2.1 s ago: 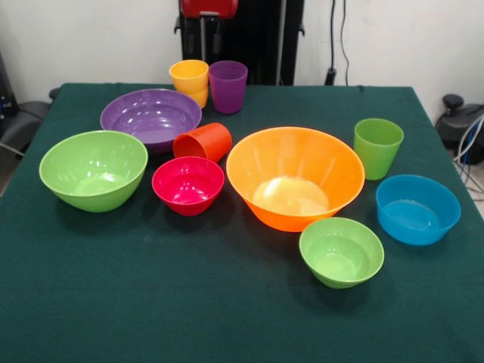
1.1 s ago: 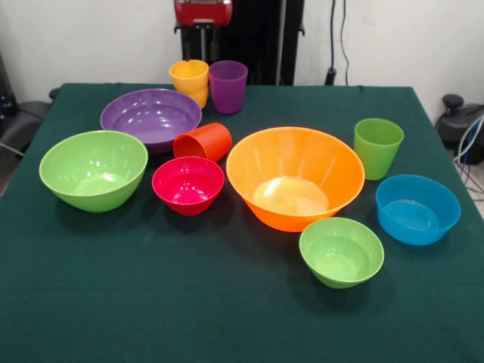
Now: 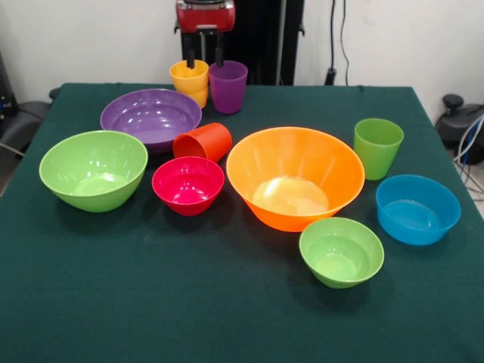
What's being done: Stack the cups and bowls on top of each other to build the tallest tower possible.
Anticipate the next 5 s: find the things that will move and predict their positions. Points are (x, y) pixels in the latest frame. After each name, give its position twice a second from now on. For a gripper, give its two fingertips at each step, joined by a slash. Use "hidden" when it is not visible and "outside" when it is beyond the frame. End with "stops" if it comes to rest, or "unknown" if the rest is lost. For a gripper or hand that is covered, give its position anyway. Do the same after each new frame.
robot gripper: (191, 68)/(219, 67) (194, 70)/(222, 69) (196, 72)/(225, 69) (200, 71)/(228, 68) (203, 65)/(230, 63) (202, 60)/(229, 58) (200, 57)/(227, 55) (196, 57)/(222, 55) (190, 59)/(218, 58) (190, 65)/(219, 63) (193, 71)/(221, 69)

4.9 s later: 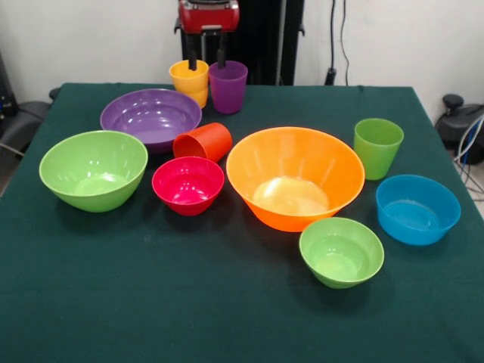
yellow cup: (190, 83) (190, 83) (190, 83) (190, 83) (190, 83) (190, 83) (192, 83) (192, 83) (191, 81) (187, 80) (181, 79)
purple cup: (228, 86) (228, 86) (228, 86) (228, 86) (228, 86) (228, 86) (230, 85) (231, 84) (229, 77) (225, 77) (218, 78)
robot gripper: (193, 70)/(222, 68) (191, 73)/(221, 71) (192, 73)/(221, 71) (191, 73)/(220, 70) (192, 73)/(221, 70) (198, 74)/(225, 70) (203, 75)/(230, 70) (200, 73)/(227, 68) (204, 67)/(212, 65) (200, 68)/(208, 66) (194, 67)/(203, 65)

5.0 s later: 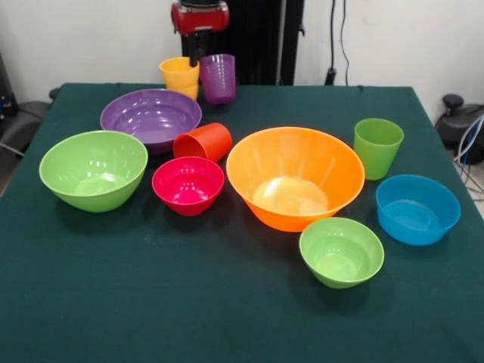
yellow cup: (180, 79) (163, 60) (155, 39) (150, 28) (147, 19) (171, 21) (229, 50) (265, 87) (247, 112) (246, 132) (249, 146)
purple cup: (218, 78) (203, 58) (197, 36) (194, 27) (197, 19) (224, 20) (287, 43) (325, 78) (304, 107) (300, 130) (301, 143)
robot gripper: (194, 67)/(202, 65) (177, 44)/(186, 42) (170, 19)/(180, 18) (166, 6)/(176, 5) (167, 0)/(178, 0) (192, 2)/(204, 1) (250, 19)/(263, 17) (285, 59)/(299, 57) (267, 90)/(281, 88) (266, 113)/(279, 111) (268, 126)/(281, 124)

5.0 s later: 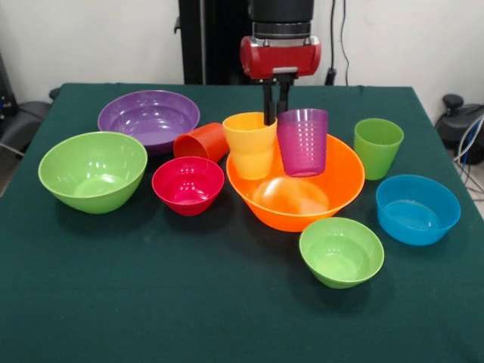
yellow cup: (250, 145) (239, 153) (241, 166) (246, 171) (248, 174) (250, 175) (248, 175) (246, 169) (242, 161) (241, 156) (241, 155)
purple cup: (302, 142) (289, 150) (290, 163) (294, 169) (296, 173) (296, 173) (294, 172) (291, 167) (287, 160) (286, 156) (286, 156)
large orange bowl: (295, 178) (287, 178) (281, 177) (281, 177) (281, 177) (281, 177) (280, 177) (278, 174) (275, 171) (274, 170) (271, 166)
robot gripper: (269, 125)/(282, 123) (257, 133)/(269, 132) (259, 147)/(271, 145) (263, 153)/(276, 151) (266, 156)/(278, 155) (266, 157)/(278, 156) (264, 156)/(276, 154) (262, 150)/(273, 149) (258, 143)/(270, 142) (257, 138)/(269, 137) (257, 137)/(269, 137)

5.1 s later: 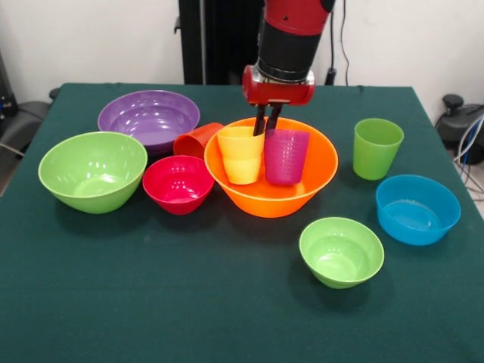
yellow cup: (241, 154) (241, 155) (241, 153) (238, 138) (236, 124) (235, 123) (237, 123) (241, 118) (246, 113) stops
purple cup: (286, 157) (286, 156) (285, 153) (282, 140) (278, 126) (278, 125) (279, 124) (283, 120) (288, 116) stops
large orange bowl: (271, 166) (269, 164) (268, 162) (265, 148) (261, 135) (260, 133) (260, 133) (261, 130) (265, 125) stops
red-orange cup: (200, 144) (200, 144) (200, 144) (195, 143) (189, 141) stops
shallow purple bowl: (148, 123) (148, 123) (148, 123) (145, 121) (139, 118) stops
robot gripper: (257, 137)/(269, 137) (257, 137)/(269, 136) (257, 134)/(269, 134) (254, 122)/(266, 121) (252, 109)/(263, 108) (251, 107)/(262, 107) (252, 107)/(263, 106) (256, 103)/(267, 102) (262, 97)/(273, 97) stops

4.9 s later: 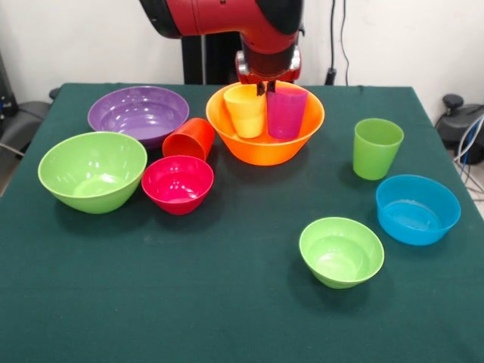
robot gripper: (260, 95)/(271, 95) (257, 96)/(273, 95) (252, 97)/(278, 94) (250, 97)/(280, 94) (239, 88)/(272, 86) (213, 57)/(247, 56) (191, 33)/(227, 33) (203, 34)/(240, 33) (231, 51)/(268, 48) (249, 65)/(285, 62) (269, 75)/(306, 70)

